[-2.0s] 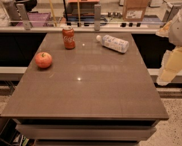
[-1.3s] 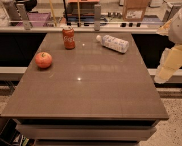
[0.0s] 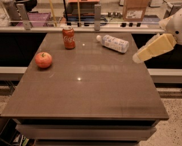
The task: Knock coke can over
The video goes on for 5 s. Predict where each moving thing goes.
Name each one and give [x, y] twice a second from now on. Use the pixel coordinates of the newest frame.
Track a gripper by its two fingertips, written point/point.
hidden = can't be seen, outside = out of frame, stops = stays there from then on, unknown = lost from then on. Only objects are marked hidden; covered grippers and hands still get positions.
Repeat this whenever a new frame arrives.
robot gripper: [135, 60]/[139, 54] [128, 55]/[132, 49] [120, 50]/[125, 45] [113, 46]/[118, 41] [106, 44]/[111, 39] [96, 43]/[102, 38] [86, 44]/[93, 38] [79, 43]/[85, 37] [74, 42]/[80, 36] [70, 41]/[77, 35] [68, 40]/[75, 34]

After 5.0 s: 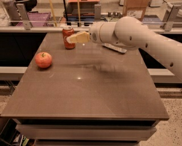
robot gripper: [68, 40]/[75, 34] [64, 40]/[71, 34] [61, 41]/[68, 35] [58, 40]/[66, 34] [57, 39]/[65, 33] [57, 38]/[65, 32] [57, 37]/[65, 31] [59, 35]/[64, 31] [60, 34]/[64, 31] stops

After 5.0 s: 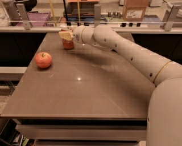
red Coca-Cola can: [67, 38] [71, 38] [75, 38] [80, 38] [85, 37] [87, 35] [87, 34] [85, 36] [82, 40] [81, 45] [81, 48]
robot gripper: [59, 34]/[63, 31] [63, 34]/[66, 31] [67, 34]/[70, 31] [72, 34]/[75, 31] [77, 33]/[80, 30] [79, 31]/[81, 28] [78, 29]/[81, 27] [75, 31]/[78, 29] [73, 35]/[76, 32] [72, 41]/[75, 38] [71, 45]/[75, 42]

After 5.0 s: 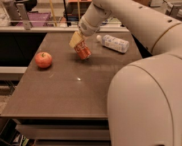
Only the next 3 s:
robot gripper: [71, 45]/[75, 42] [71, 47]/[75, 43] [70, 48]/[75, 44] [69, 50]/[74, 46] [68, 52]/[73, 47] stops

